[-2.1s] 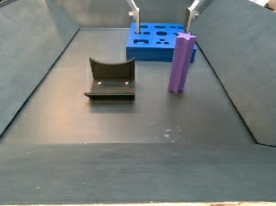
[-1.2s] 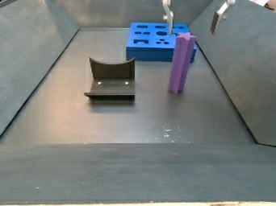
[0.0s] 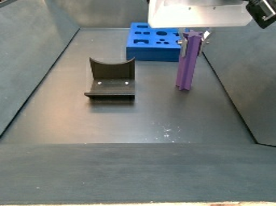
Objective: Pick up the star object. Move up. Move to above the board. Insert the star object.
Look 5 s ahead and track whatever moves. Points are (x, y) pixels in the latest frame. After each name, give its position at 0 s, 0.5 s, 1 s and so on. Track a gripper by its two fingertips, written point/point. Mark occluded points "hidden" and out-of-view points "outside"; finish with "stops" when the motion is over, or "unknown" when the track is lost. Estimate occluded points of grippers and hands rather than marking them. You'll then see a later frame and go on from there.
purple star peg: (188, 60) (190, 55) (191, 49) (190, 40) (184, 24) (178, 8) hidden hidden hidden hidden (165, 1)
gripper: (183, 55)/(198, 55) (183, 53)/(199, 53) (183, 52)/(199, 52) (187, 32)/(204, 32) (176, 0)/outside outside outside outside outside outside outside

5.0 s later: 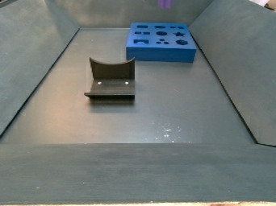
purple star peg: (165, 1) (181, 3) (181, 6) (182, 10) (184, 13) (181, 14) (179, 14) (179, 14) (178, 15) (177, 17) (177, 20)
gripper: outside outside outside (179, 0)/outside (180, 4)/(191, 2) (177, 4)/(188, 2) (174, 4)/(185, 2) (174, 4)/(185, 2) (173, 7)/(184, 6) (172, 10)/(183, 9) (171, 13)/(182, 12)

